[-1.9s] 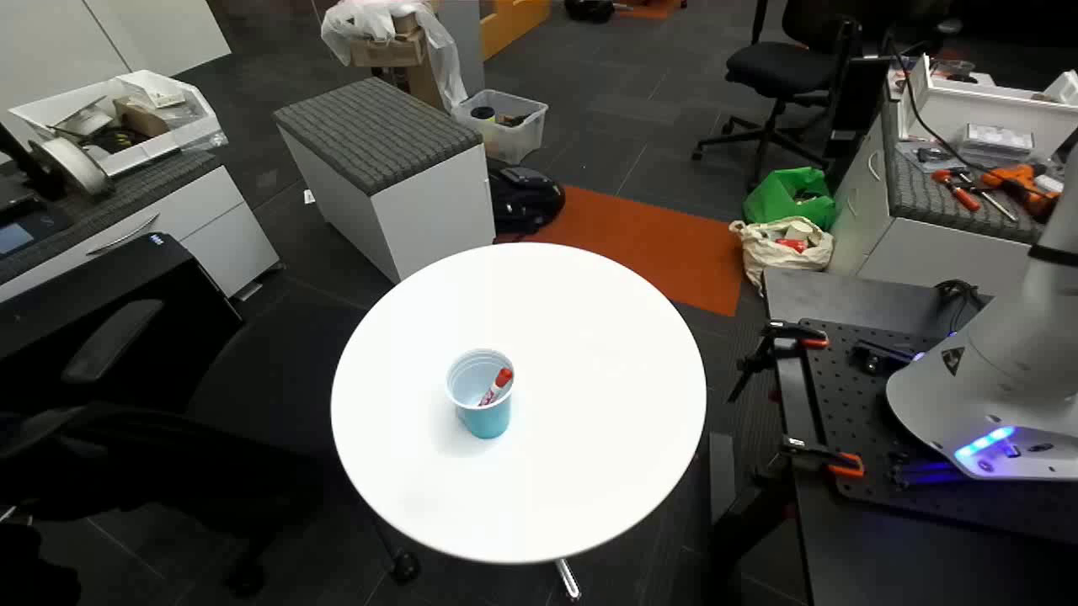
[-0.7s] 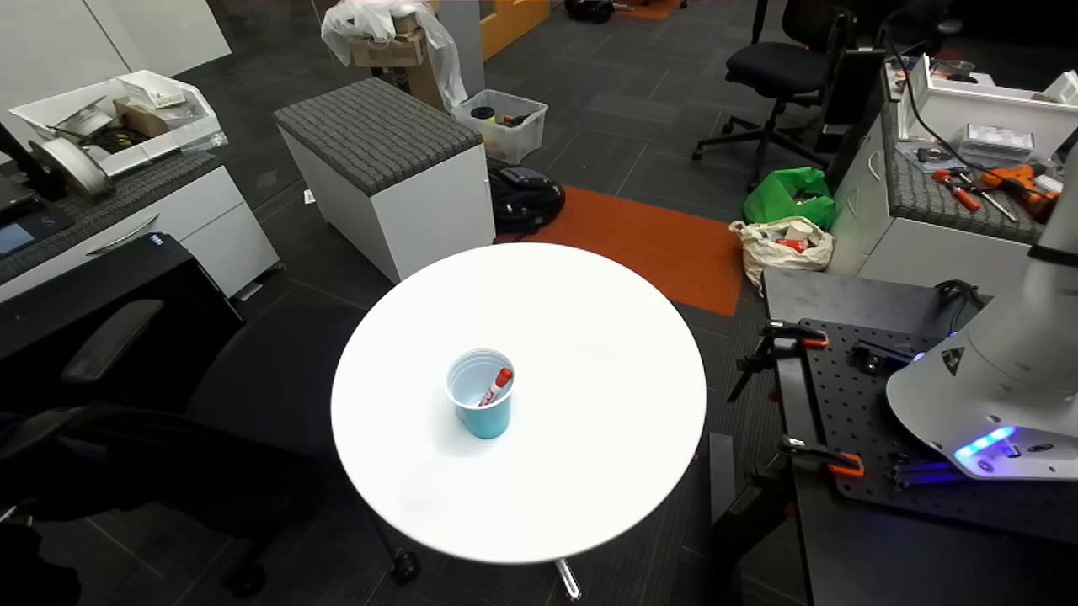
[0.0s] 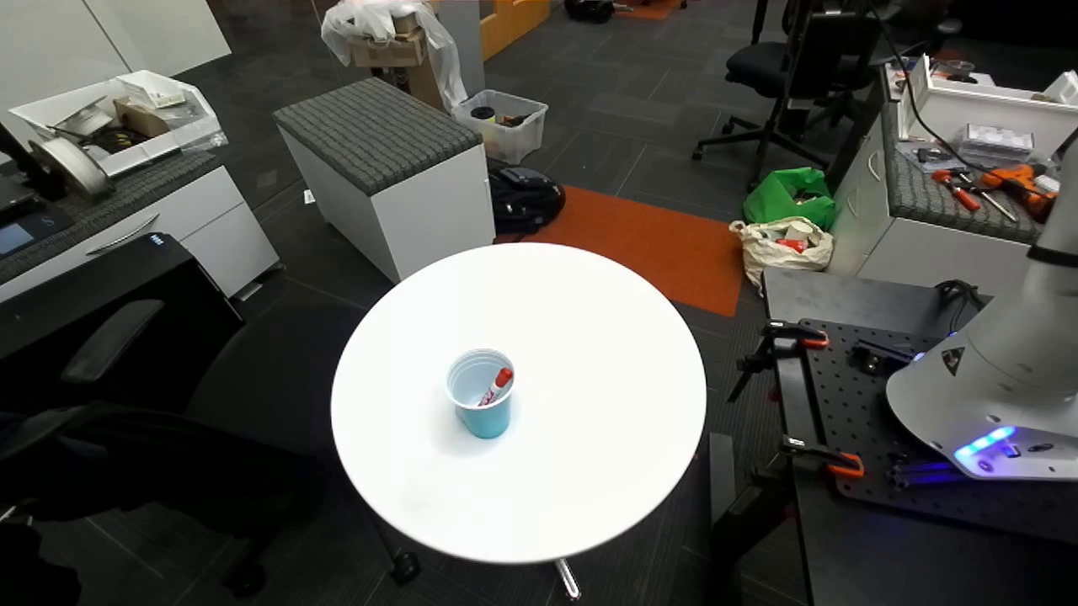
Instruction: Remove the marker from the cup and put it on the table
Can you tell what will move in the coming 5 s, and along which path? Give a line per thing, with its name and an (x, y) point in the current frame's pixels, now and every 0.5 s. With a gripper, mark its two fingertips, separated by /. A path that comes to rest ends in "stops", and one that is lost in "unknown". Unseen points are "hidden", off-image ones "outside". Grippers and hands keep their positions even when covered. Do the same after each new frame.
gripper: (786, 72)/(785, 126) (728, 80)/(727, 138) (675, 116)/(674, 177) (634, 155)/(635, 217) (614, 183)/(615, 245) (612, 185)/(614, 247) (588, 193)/(589, 256) (552, 223)/(551, 287) (513, 251)/(509, 313) (495, 277)/(490, 338) (502, 310)/(499, 357)

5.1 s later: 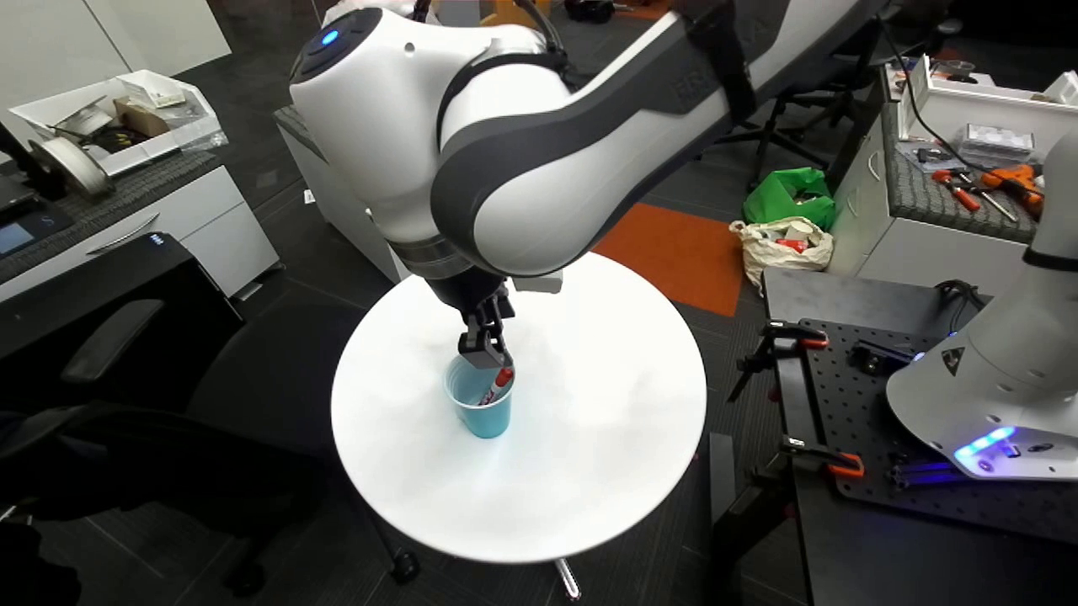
red and white marker: (492, 392) (492, 392) (492, 392) (492, 392) (492, 392) (493, 391) (494, 389) (495, 387) (490, 382) (482, 377) (486, 361)
gripper: (504, 318)/(503, 362) (503, 332)/(504, 377) (495, 342)/(498, 379) (490, 342)/(491, 378) (486, 351)/(487, 382) (486, 358)/(487, 386) (491, 360)/(492, 388) (496, 360)/(497, 386) (498, 367)/(498, 378) (490, 363)/(491, 374) (484, 358)/(483, 370)

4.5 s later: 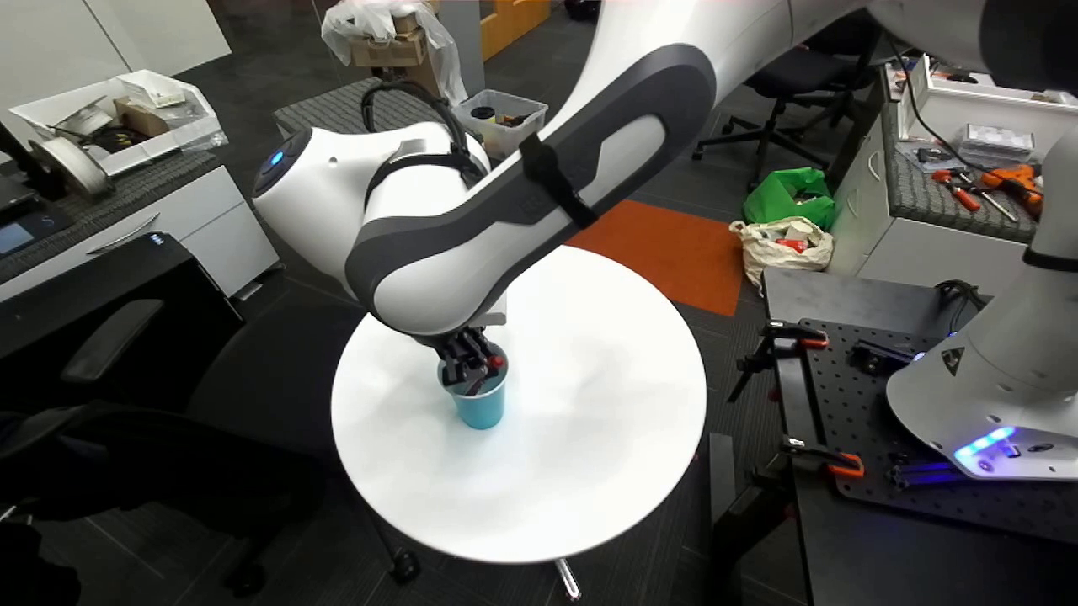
red and white marker: (482, 377) (487, 360) (492, 343) (497, 318) (509, 281) (525, 262) (526, 276) (522, 293) (520, 306) (530, 305) (547, 293)
gripper: (490, 363)/(490, 374) (483, 357)/(483, 369) (494, 336)/(493, 348) (510, 304)/(507, 316) (526, 263)/(520, 273) (541, 251)/(535, 260) (540, 272)/(535, 280) (537, 290)/(531, 298) (529, 295)/(523, 303) (533, 287)/(512, 317) (531, 276)/(502, 315)

